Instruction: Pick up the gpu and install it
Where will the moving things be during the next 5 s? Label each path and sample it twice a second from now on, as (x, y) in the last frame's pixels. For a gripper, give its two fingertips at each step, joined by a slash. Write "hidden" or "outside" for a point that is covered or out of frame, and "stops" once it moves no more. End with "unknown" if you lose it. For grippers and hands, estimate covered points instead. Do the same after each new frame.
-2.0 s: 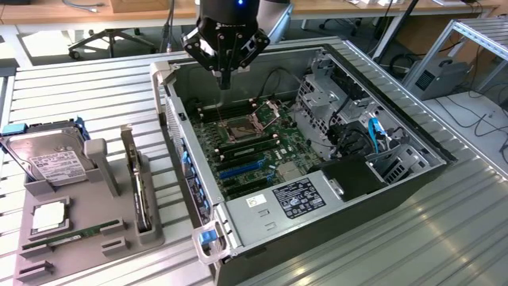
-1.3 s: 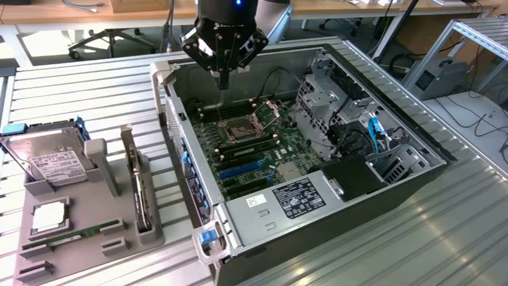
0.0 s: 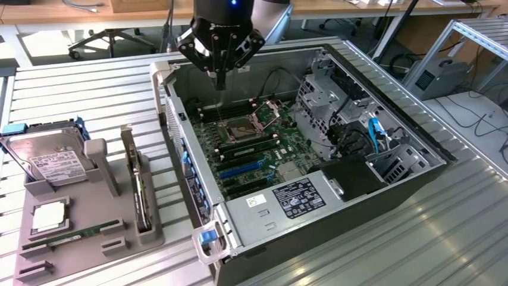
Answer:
gripper: (220, 86)/(219, 86) (219, 86)/(218, 86) (217, 86)/(217, 86) (216, 86)/(215, 86) (214, 87)/(214, 87) (212, 87)/(212, 87) (211, 87)/(211, 87) stops

